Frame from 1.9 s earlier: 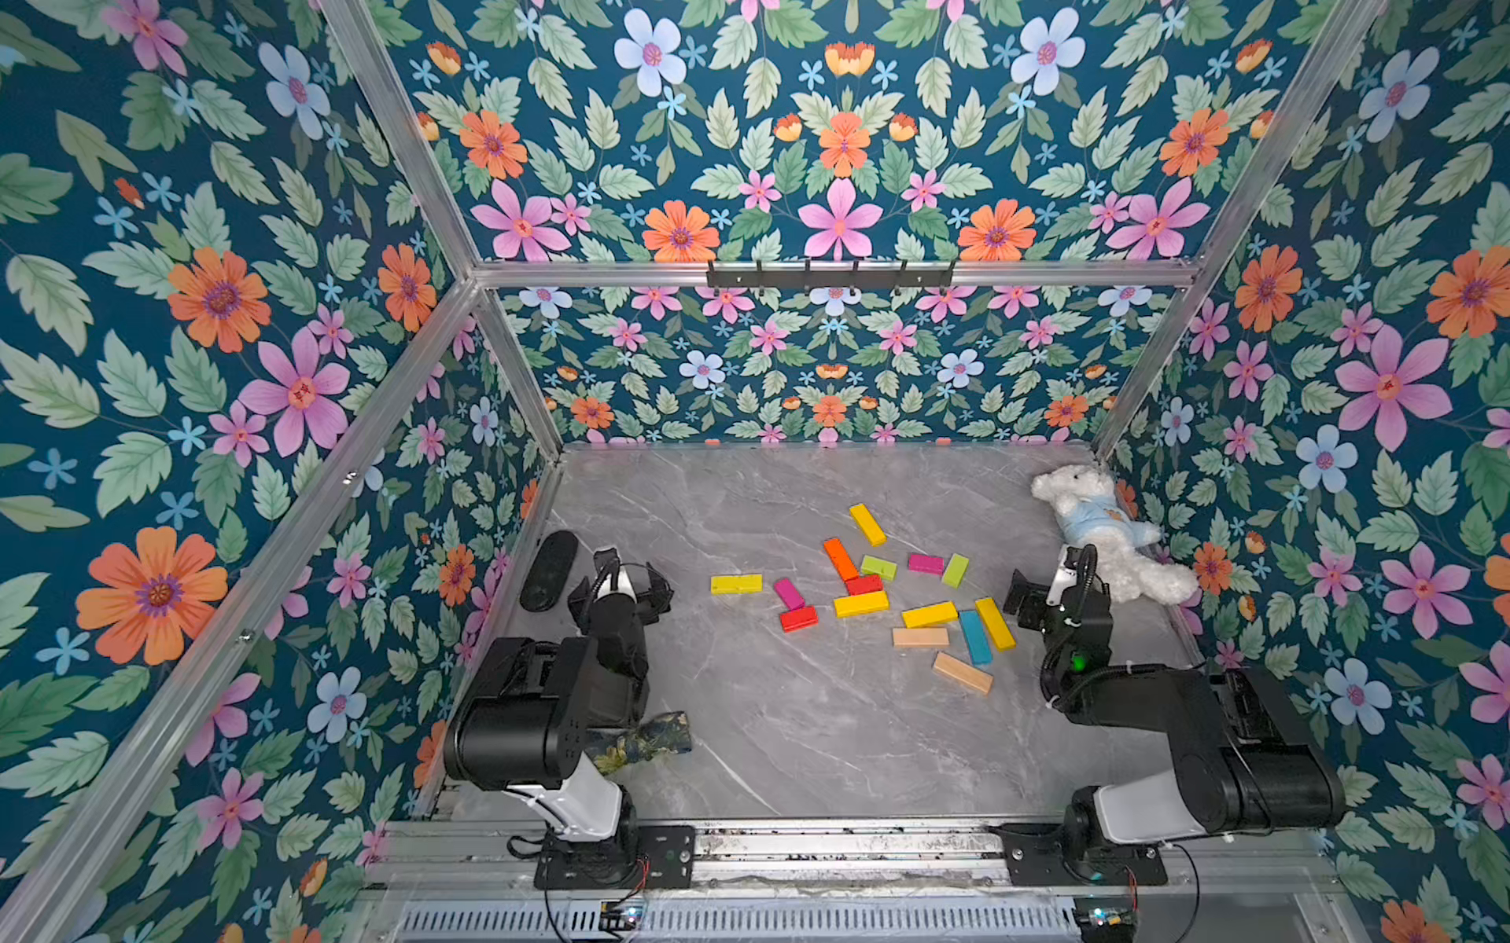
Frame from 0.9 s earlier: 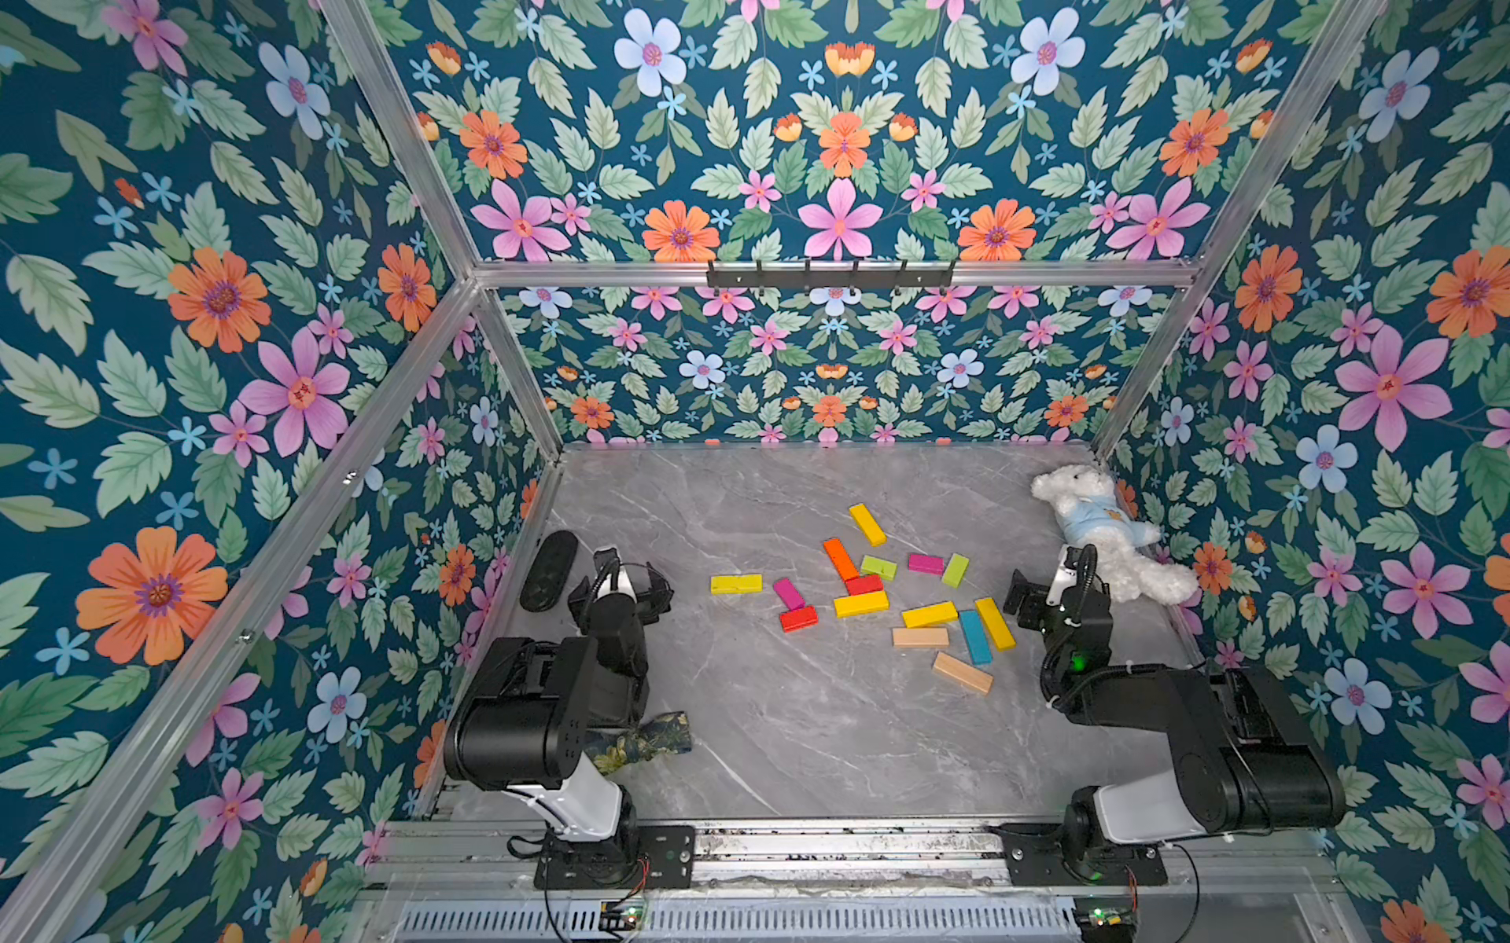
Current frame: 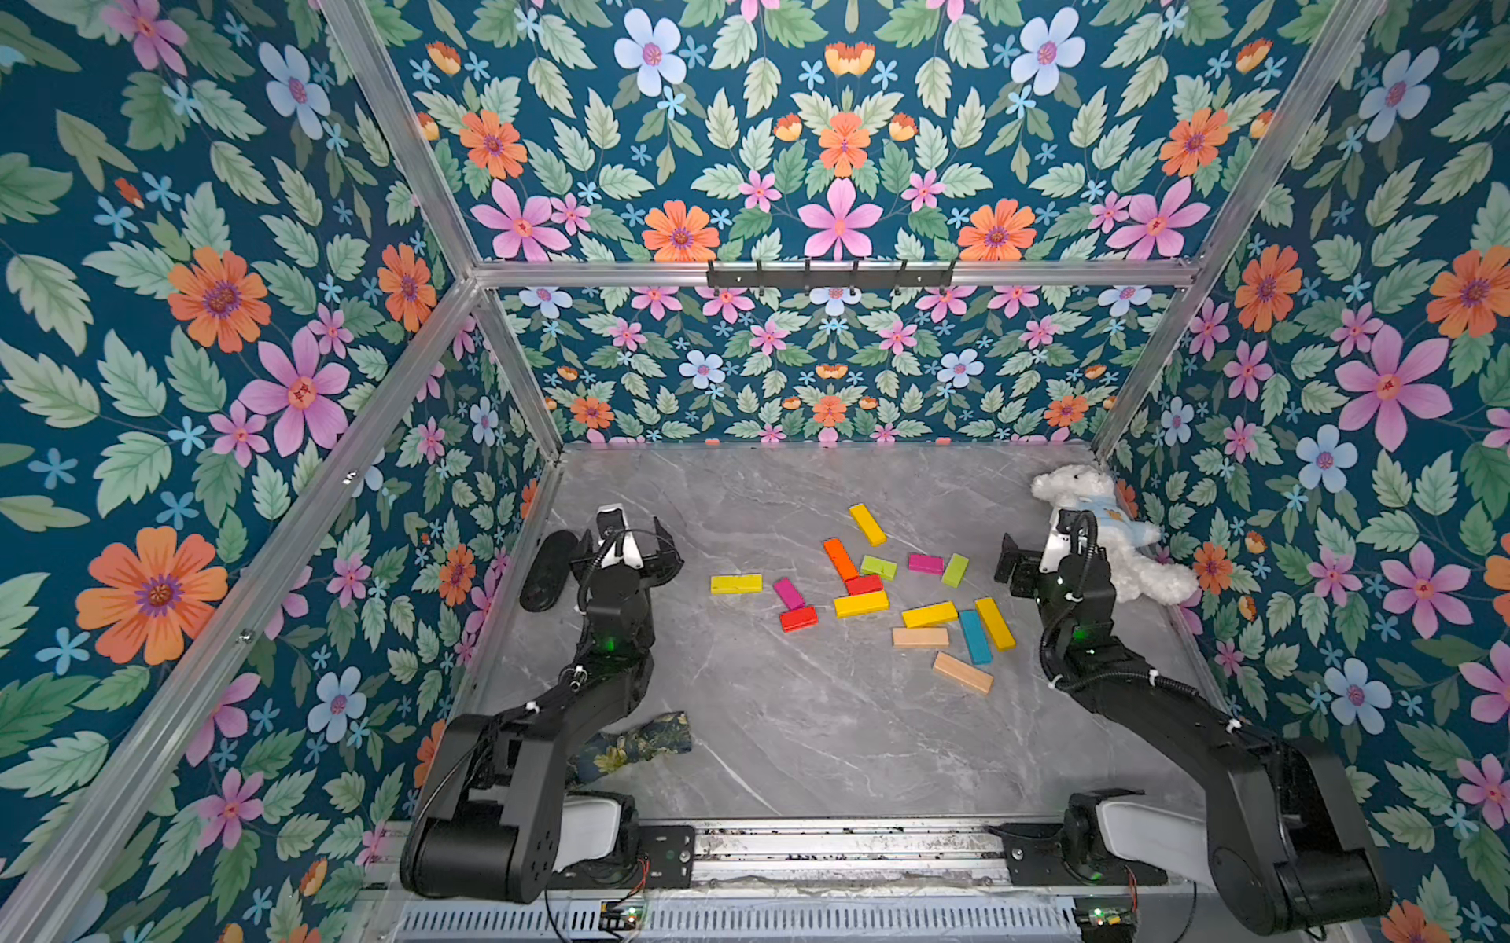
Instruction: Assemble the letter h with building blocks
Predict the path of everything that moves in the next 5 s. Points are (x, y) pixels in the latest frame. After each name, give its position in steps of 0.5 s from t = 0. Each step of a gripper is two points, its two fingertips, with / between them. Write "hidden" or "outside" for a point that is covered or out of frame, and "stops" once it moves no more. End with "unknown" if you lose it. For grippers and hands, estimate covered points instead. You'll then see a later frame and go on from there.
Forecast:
yellow block: (861, 604) (861, 604) (861, 604) (861, 604) (861, 604) (859, 604) (863, 604) (871, 611) (855, 602) (762, 632) (813, 607)
red block: (797, 618) (797, 618) (797, 618) (797, 618) (797, 618) (797, 618) (797, 618) (797, 618) (797, 618) (802, 618) (853, 614)
magenta block: (788, 592) (788, 592) (788, 592) (788, 592) (788, 592) (788, 592) (788, 592) (788, 592) (788, 592) hidden (814, 571)
left gripper: (590, 528)/(656, 519) (552, 528)/(611, 512) (654, 561)/(701, 556) (667, 579)/(710, 576) (679, 596)/(720, 596) stops
right gripper: (1005, 535)/(1057, 528) (1031, 556)/(1073, 542) (899, 545)/(918, 523) (874, 571)/(893, 569) (849, 596)/(868, 615) (847, 594)/(868, 613) (850, 595)/(874, 610) (856, 608)/(885, 611) (841, 604)/(869, 606) (748, 634)/(776, 632) (798, 607)/(827, 607)

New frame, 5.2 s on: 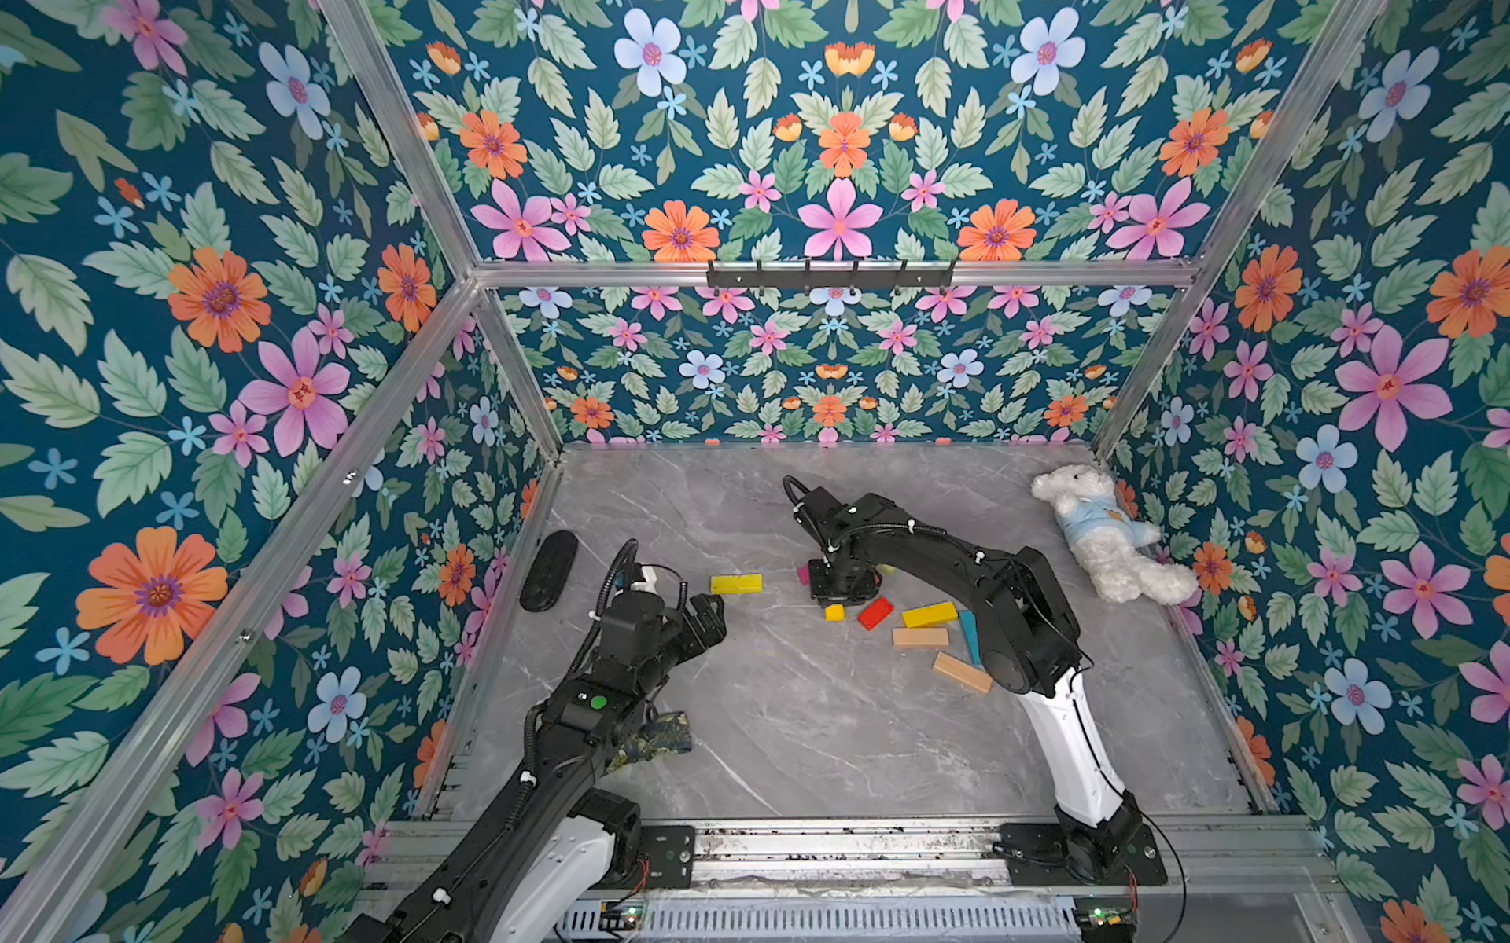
yellow block: (833, 596) (771, 637) (773, 629) stops
left gripper: (684, 594)/(720, 596) (684, 594)/(720, 596) (657, 590)/(696, 587) (653, 589)/(691, 587) (678, 587)/(714, 586) (821, 598)/(839, 605) (859, 572)/(878, 582) (867, 568)/(889, 580) (864, 572)/(887, 584) (860, 575)/(883, 587) (866, 632)/(886, 645)
right gripper: (819, 596)/(847, 596) (757, 639)/(786, 637) (759, 631)/(788, 629) (758, 629)/(790, 627) (786, 611)/(814, 605) (907, 611)/(922, 590) (941, 627)/(959, 607) (952, 629)/(971, 611) (957, 626)/(978, 609) stops

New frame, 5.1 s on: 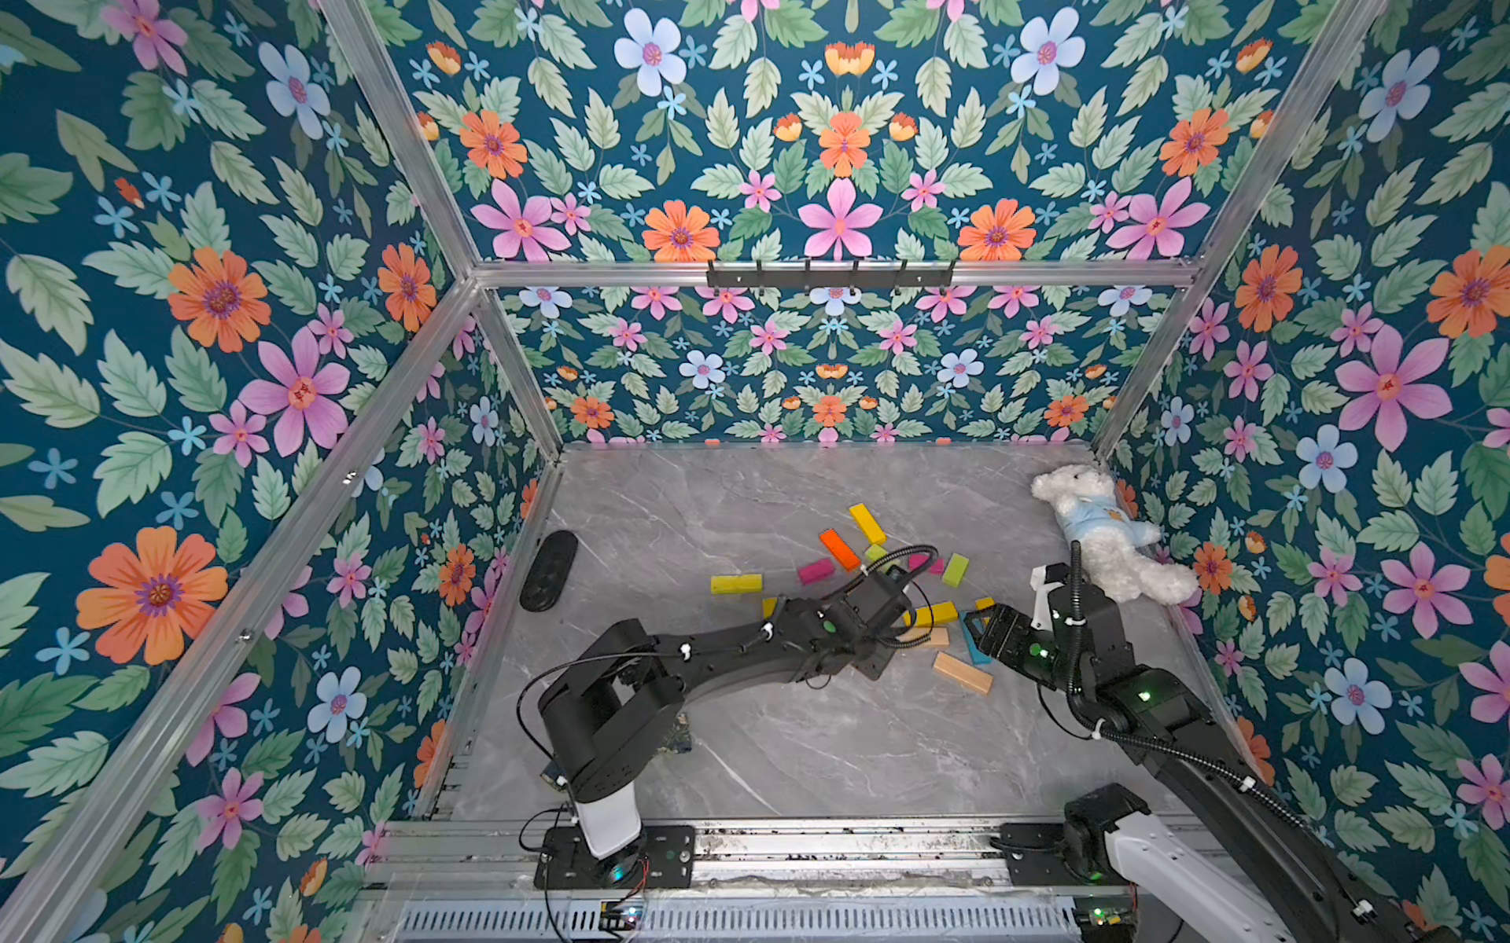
red block: hidden hidden hidden (850, 695) hidden hidden hidden hidden (781, 670) hidden hidden
left gripper: (868, 646)/(887, 660) (855, 690)/(874, 707) (844, 681)/(874, 698) (804, 608)/(846, 618) (767, 604)/(817, 613) (734, 604)/(790, 613) (721, 612)/(778, 626) (706, 628)/(759, 654) (661, 599)/(722, 613) stops
right gripper: (963, 622)/(984, 606) (958, 627)/(979, 613) (941, 636)/(962, 620) (858, 685)/(872, 666) (844, 692)/(861, 687) (836, 693)/(857, 704) (811, 685)/(831, 697) (756, 682)/(773, 696) (771, 658)/(776, 681) stops

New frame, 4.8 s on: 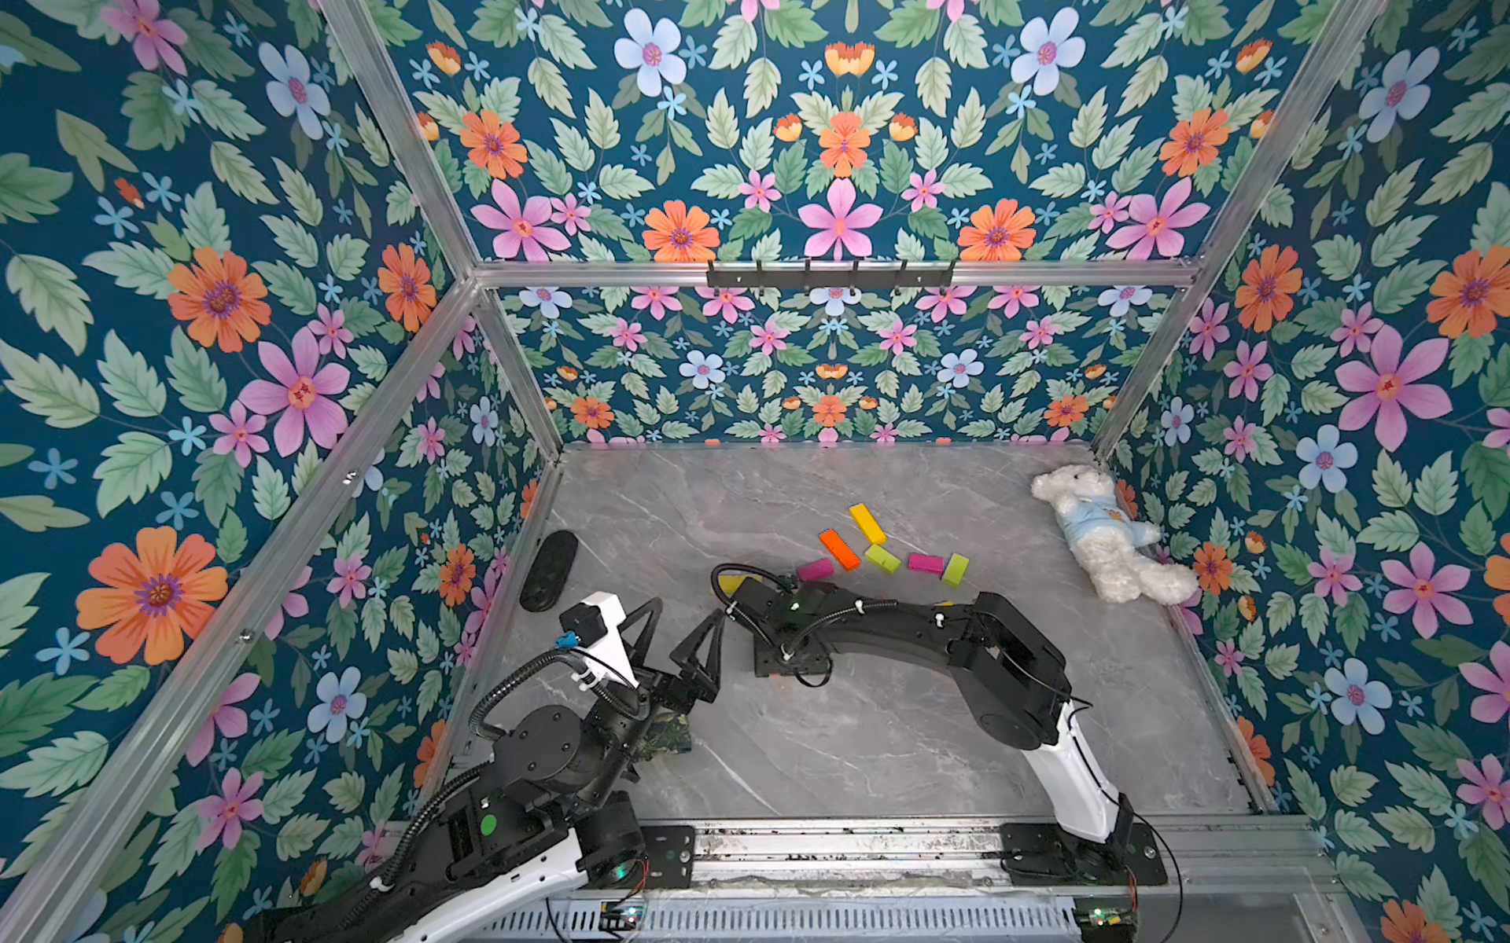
right gripper: (764, 651)/(769, 674) (762, 645)/(767, 669) (757, 639)/(764, 665) (830, 575)/(838, 598) (853, 586)/(868, 607) (848, 604)/(863, 623) (840, 616)/(852, 637) (842, 620)/(854, 641) (825, 639)/(835, 663) (812, 644)/(819, 669) (808, 644)/(815, 670)

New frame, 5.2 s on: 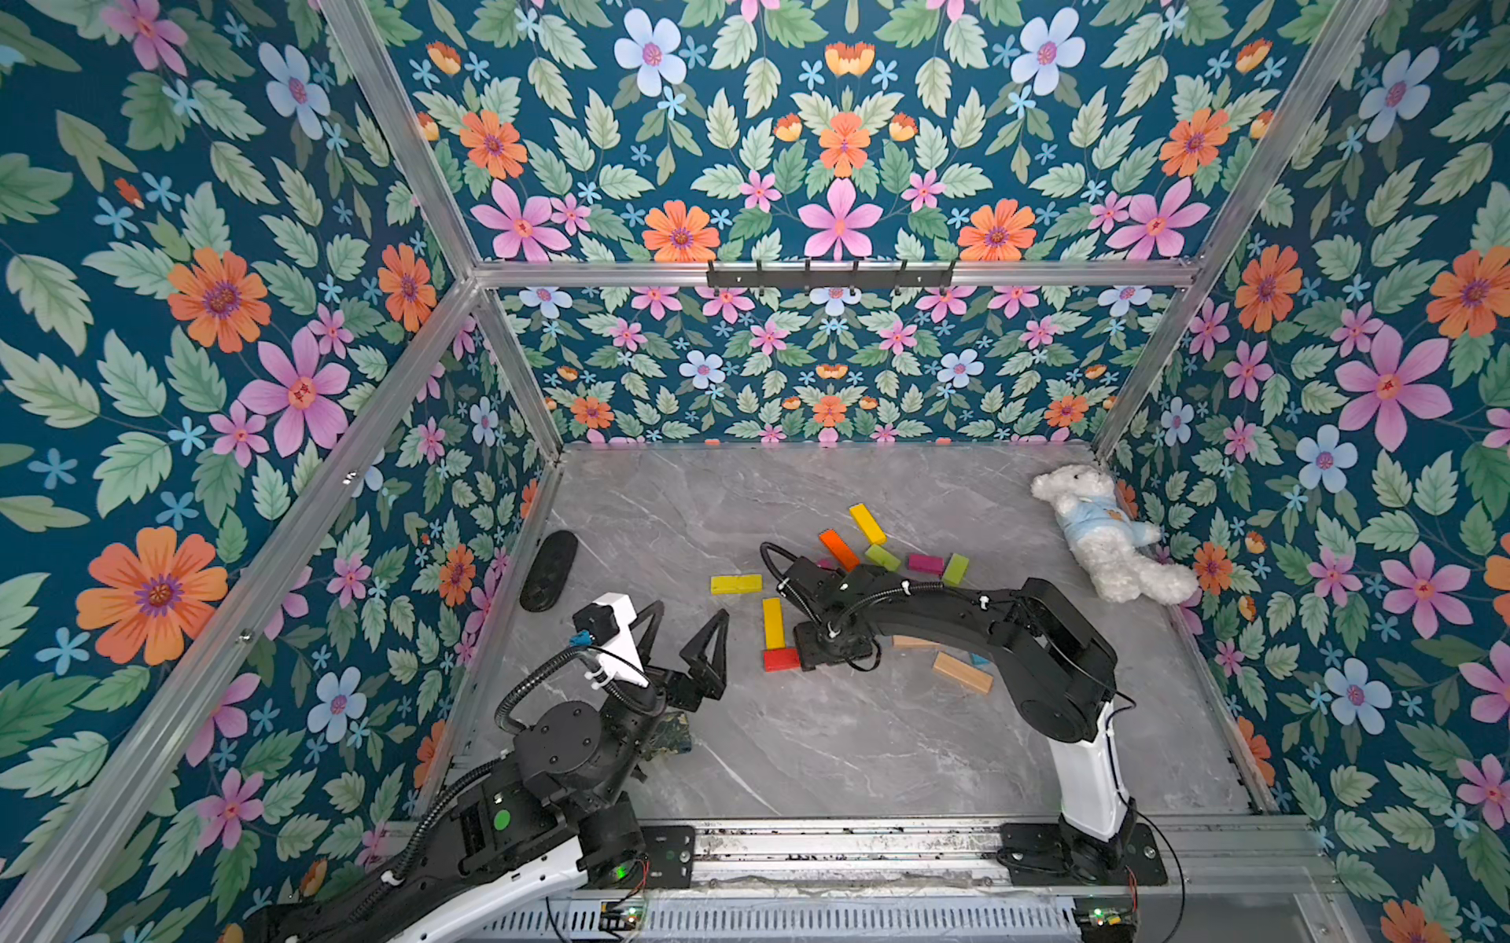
left gripper: (663, 601)/(724, 611) (663, 601)/(724, 611) (663, 601)/(724, 611) (663, 601)/(724, 611) (663, 601)/(724, 611) (663, 601)/(724, 611) (663, 601)/(724, 611) (675, 604)/(738, 614) (710, 612)/(772, 622) (786, 625)/(835, 633) (842, 629)/(872, 640)
right gripper: (807, 644)/(814, 670) (807, 644)/(814, 670) (812, 638)/(818, 662) (841, 637)/(846, 653) (844, 639)/(848, 656) (837, 643)/(842, 659) (837, 626)/(842, 644) (877, 621)/(886, 638) (928, 630)/(943, 644) (937, 648)/(957, 660) (925, 659)/(952, 672)

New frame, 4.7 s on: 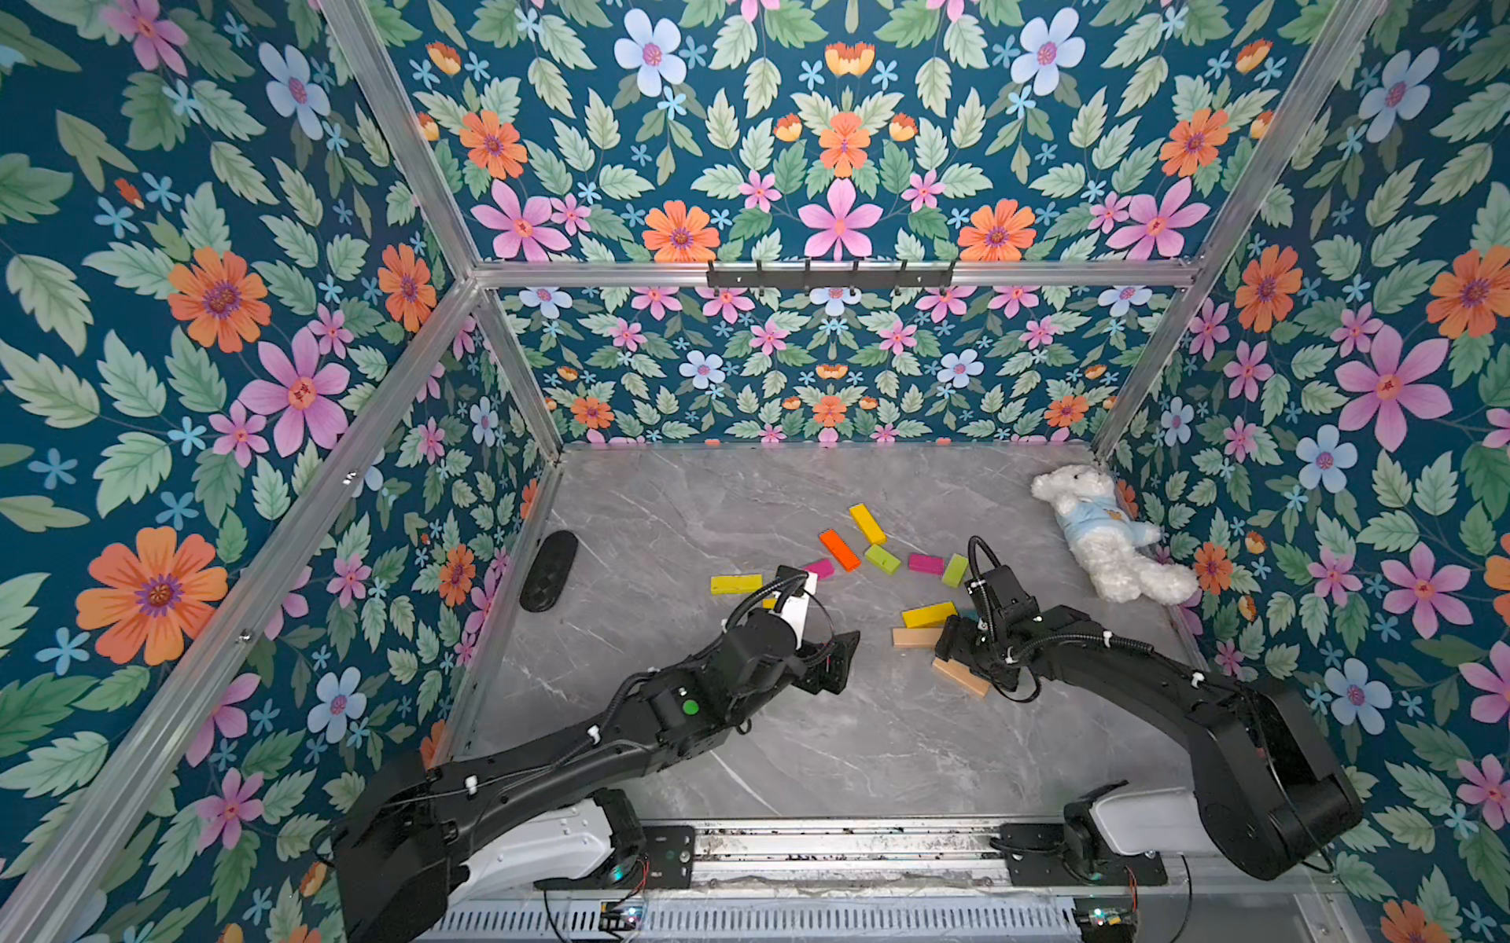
left gripper: (816, 625)/(859, 632) (859, 632)/(880, 646) (864, 634)/(882, 648) (946, 667)/(956, 684) (944, 672)/(958, 688) (935, 674)/(951, 688) (888, 680)/(905, 694) (824, 704)/(838, 718) (803, 711)/(819, 726) (791, 707)/(809, 720) (787, 701)/(805, 713)
right gripper: (937, 653)/(960, 665) (918, 662)/(946, 677) (925, 667)/(951, 679) (986, 646)/(1003, 622) (993, 644)/(1012, 618) (995, 644)/(1014, 618) (988, 643)/(1006, 617) (974, 639)/(993, 613) stops

